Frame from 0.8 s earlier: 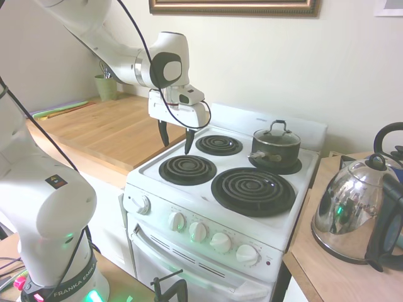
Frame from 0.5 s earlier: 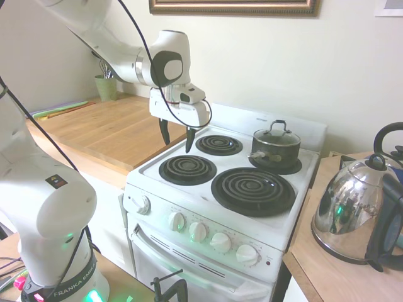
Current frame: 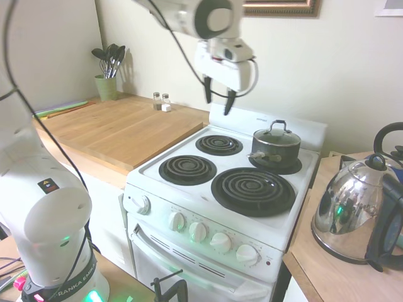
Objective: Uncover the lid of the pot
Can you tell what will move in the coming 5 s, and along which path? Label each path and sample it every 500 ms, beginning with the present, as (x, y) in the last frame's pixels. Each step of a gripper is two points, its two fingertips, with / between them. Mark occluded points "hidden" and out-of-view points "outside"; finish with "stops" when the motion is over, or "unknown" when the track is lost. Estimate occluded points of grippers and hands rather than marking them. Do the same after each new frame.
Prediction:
glass pot lid: (277, 135) (277, 135) (277, 135) (277, 135) (277, 135) (277, 134) (252, 106) (221, 72) (192, 74) (164, 96) (157, 113)
robot gripper: (209, 103)/(225, 115) (247, 114)/(257, 127) (275, 122)/(283, 135) (275, 122)/(281, 131) (276, 125)/(279, 129) (277, 125)/(278, 128) (251, 97)/(252, 99) (219, 61)/(220, 63) (190, 64)/(192, 66) (164, 87)/(167, 88) (159, 106)/(161, 106)

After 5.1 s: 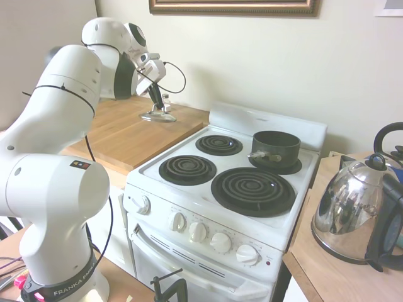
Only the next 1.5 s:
glass pot lid: (157, 115) (162, 127) (159, 128) (159, 128)
robot gripper: (159, 108)/(162, 108) (161, 120)/(163, 120) (157, 121)/(159, 120) (154, 118)/(160, 114)

